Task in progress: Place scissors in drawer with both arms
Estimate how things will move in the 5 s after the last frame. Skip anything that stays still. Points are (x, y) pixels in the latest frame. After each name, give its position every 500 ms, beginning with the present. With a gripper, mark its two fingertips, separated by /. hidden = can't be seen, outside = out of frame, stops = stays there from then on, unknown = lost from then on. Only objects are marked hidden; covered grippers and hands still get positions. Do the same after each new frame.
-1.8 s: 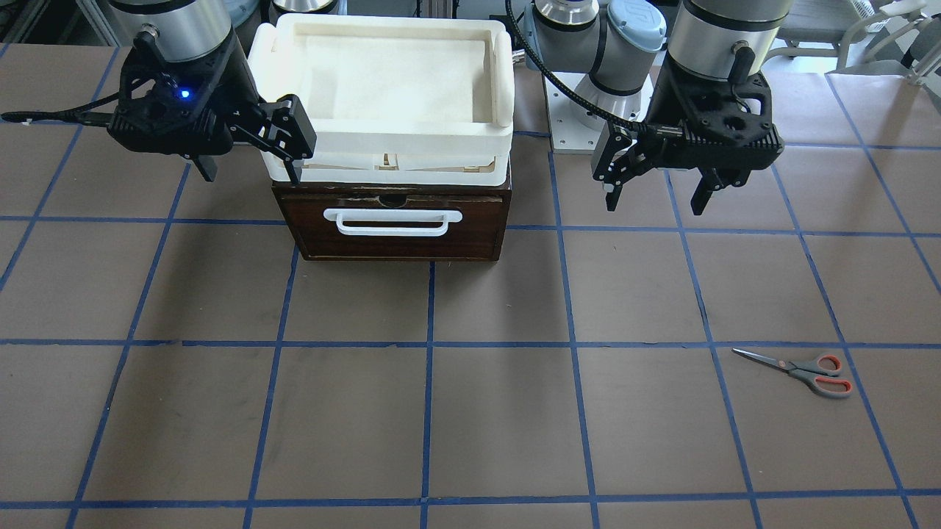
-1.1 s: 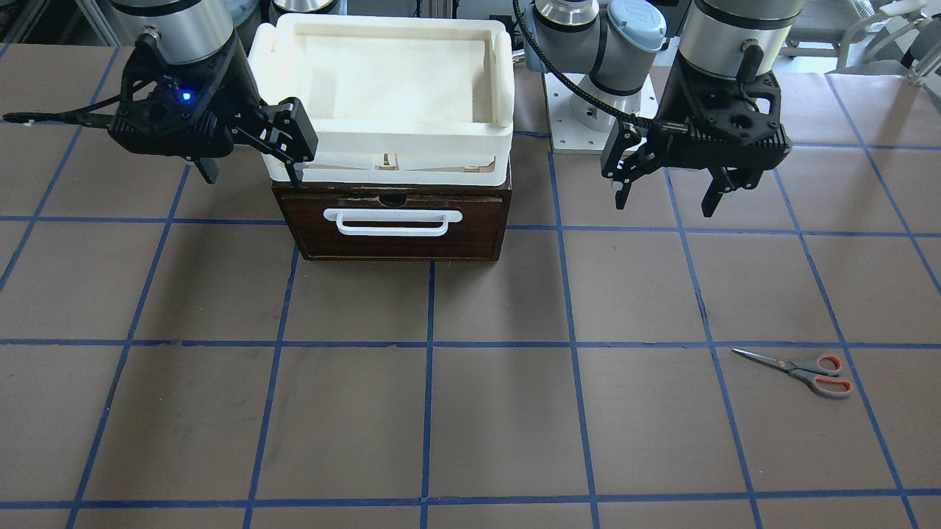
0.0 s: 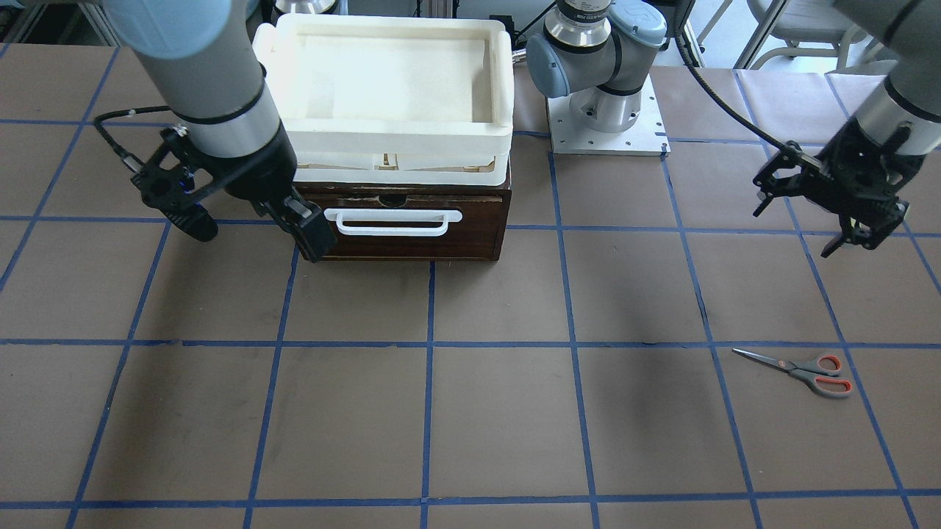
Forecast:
robot's left gripper: (826, 275)/(772, 235) (824, 336)/(792, 288) (812, 374)/(805, 326) (802, 389)/(799, 343) (800, 389)/(795, 345) (797, 388)/(791, 346) (793, 386)/(787, 348) (789, 384)/(785, 352) stops
robot's right gripper: (347, 273)/(310, 224) (379, 289)/(358, 235) (392, 293)/(379, 238) (397, 290)/(386, 234) (400, 283)/(389, 228) (401, 278)/(390, 223) stops

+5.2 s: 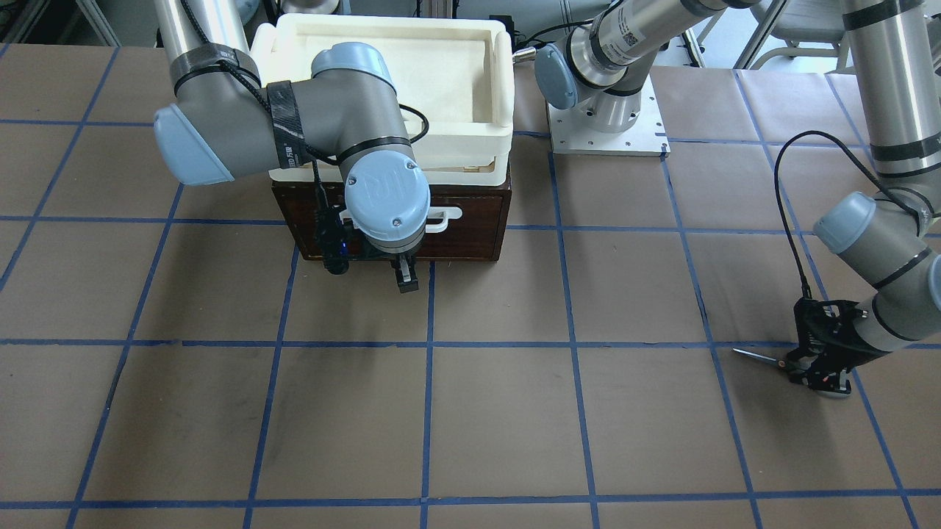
scissors with grey and orange handles: (804, 370) (823, 369) (841, 367) (847, 356) (802, 307) (762, 265) (733, 243) (705, 221) (694, 216) stops
robot's left gripper: (795, 383)/(791, 356) (796, 378)/(793, 362) (815, 381)/(811, 365) (845, 373)/(840, 355) (821, 337)/(813, 318) (740, 268)/(729, 248) (696, 228)/(685, 209) (688, 226)/(677, 207) (681, 231)/(670, 212) stops

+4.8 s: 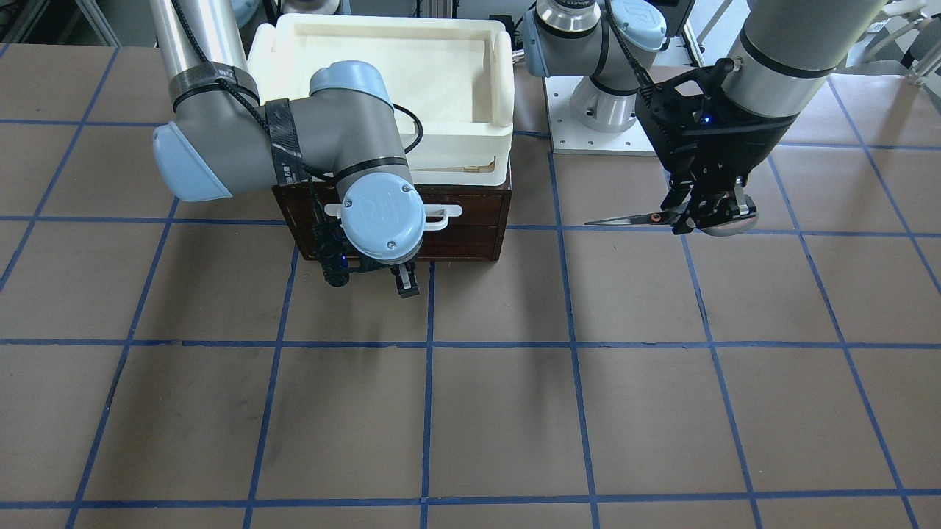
wooden drawer with white handle: (396, 194) (396, 195) (396, 195) (395, 197) (392, 205) (389, 212) (387, 220) (384, 228) (383, 234) (383, 238) (385, 244)
robot's right gripper: (406, 276)/(393, 223) (406, 278)/(393, 226) (406, 277)/(392, 225) (406, 280)/(391, 228) (409, 296)/(393, 244) (401, 311)/(382, 261) (397, 328)/(376, 277) (397, 340)/(376, 288) (397, 346)/(374, 294) (401, 359)/(376, 307) (401, 370)/(377, 317)

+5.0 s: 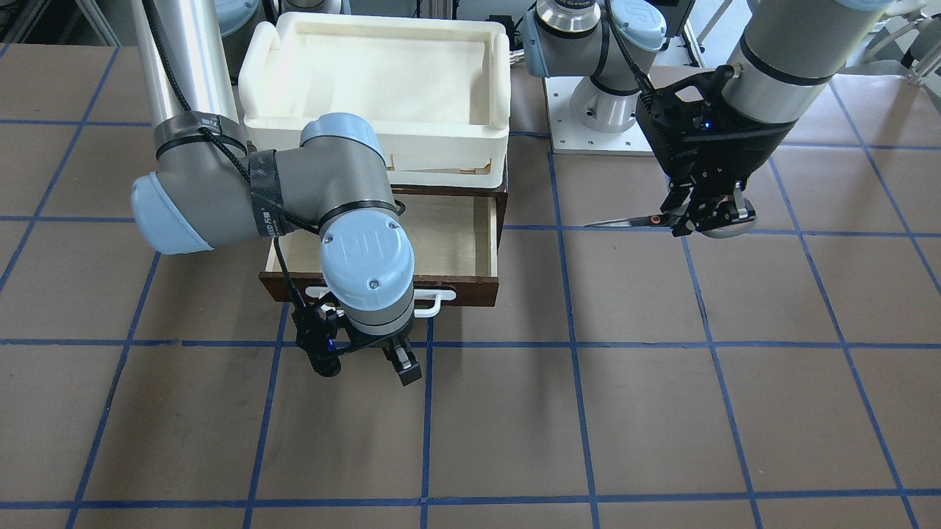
wooden drawer with white handle: (385, 244) (380, 251) (375, 258) (374, 262) (376, 264) (376, 267) (376, 268) (375, 263) (374, 258) stops
robot's right gripper: (400, 371)/(376, 318) (385, 381)/(361, 328) (385, 389)/(360, 335) (386, 392)/(361, 337) (388, 401)/(363, 346) (390, 405)/(364, 350) (390, 405)/(365, 350) (388, 386)/(363, 330) (386, 376)/(363, 324) stops

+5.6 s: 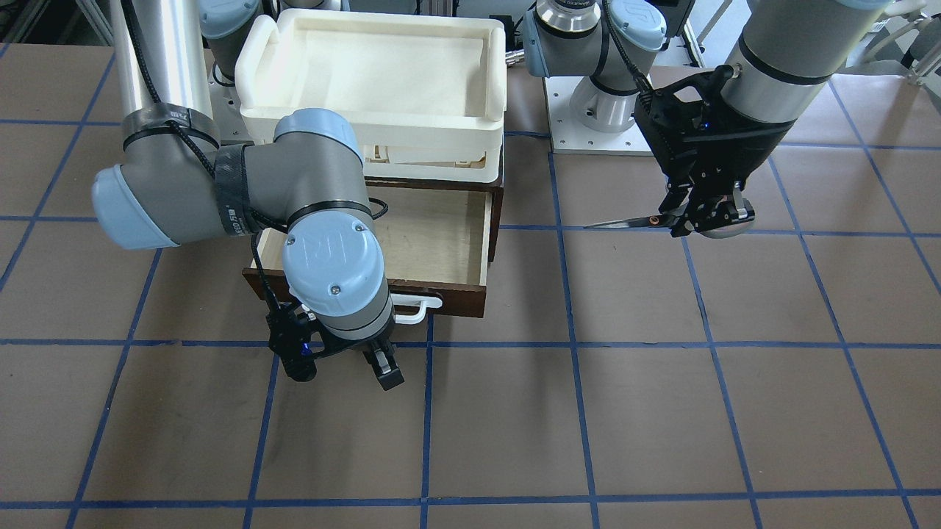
scissors with grey and orange handles: (685, 220) (685, 220) (685, 220) (685, 220) (680, 221) (612, 230) (547, 232) (482, 233) (417, 234) (402, 237) (396, 238)
robot's left gripper: (674, 234)/(664, 215) (675, 234)/(664, 215) (674, 234)/(664, 215) (674, 234)/(664, 215) (674, 234)/(664, 215) (608, 243)/(602, 223) (468, 236)/(468, 217) (409, 242)/(411, 223) (397, 248)/(398, 230) (391, 249)/(392, 232) (386, 249)/(388, 231)
robot's right gripper: (386, 368)/(363, 314) (382, 358)/(359, 303) (381, 357)/(360, 307) (380, 353)/(362, 310) (373, 348)/(351, 302) (308, 346)/(269, 305) (229, 323)/(158, 296) (179, 285)/(93, 276) (194, 269)/(108, 267) (239, 260)/(156, 262) (237, 253)/(154, 255)

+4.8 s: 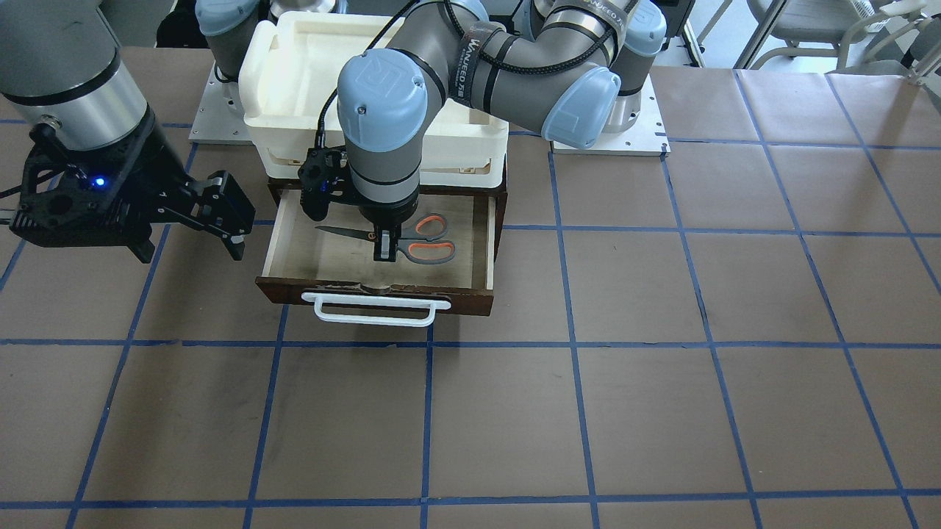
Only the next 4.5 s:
robot's left gripper: (389, 250)/(390, 232) (384, 247)/(385, 229) (382, 255)/(379, 206) (386, 259)/(364, 207) (509, 307)/(450, 276) (645, 287)/(568, 273) (661, 214)/(590, 200) (677, 227)/(599, 216) (679, 199)/(603, 192) (677, 179)/(604, 174)
robot's right gripper: (238, 256)/(156, 258) (236, 251)/(154, 252) (234, 247)/(153, 246) (235, 247)/(154, 246) (234, 246)/(153, 246) (235, 246)/(154, 245) (236, 245)/(155, 245) (237, 244)/(157, 244) (240, 238)/(161, 238) (242, 227)/(163, 226)

